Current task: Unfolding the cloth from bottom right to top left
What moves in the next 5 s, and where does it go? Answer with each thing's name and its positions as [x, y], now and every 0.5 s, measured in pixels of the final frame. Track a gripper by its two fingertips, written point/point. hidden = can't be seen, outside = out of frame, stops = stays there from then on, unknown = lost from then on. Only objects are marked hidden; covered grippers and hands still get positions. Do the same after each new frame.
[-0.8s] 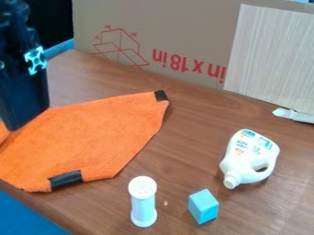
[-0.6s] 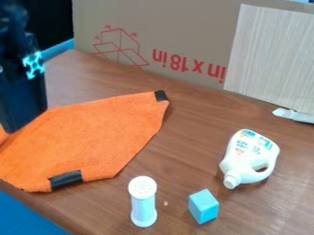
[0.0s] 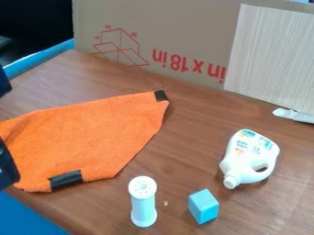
orange cloth: [77, 139] [77, 139] [77, 139] [77, 139] [77, 138] [77, 136] [78, 137] [77, 132] [75, 124] [73, 119] [71, 114]
black robot gripper: outside [19, 218]/[33, 205] [39, 213]/[49, 199] [55, 213]/[61, 196] [65, 210]/[66, 194] [70, 206]/[65, 193] [59, 205]/[53, 194] [58, 158]/[47, 152] [67, 98]/[47, 101] [71, 77]/[49, 82] [70, 62]/[50, 66]

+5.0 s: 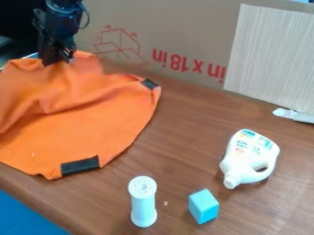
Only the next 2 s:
orange cloth: [71, 114] [71, 111] [72, 108] stops
black robot gripper: [70, 62]/[50, 66] [69, 59]/[51, 60] [69, 56]/[53, 57] [62, 55]/[64, 54] [57, 54]/[70, 52]

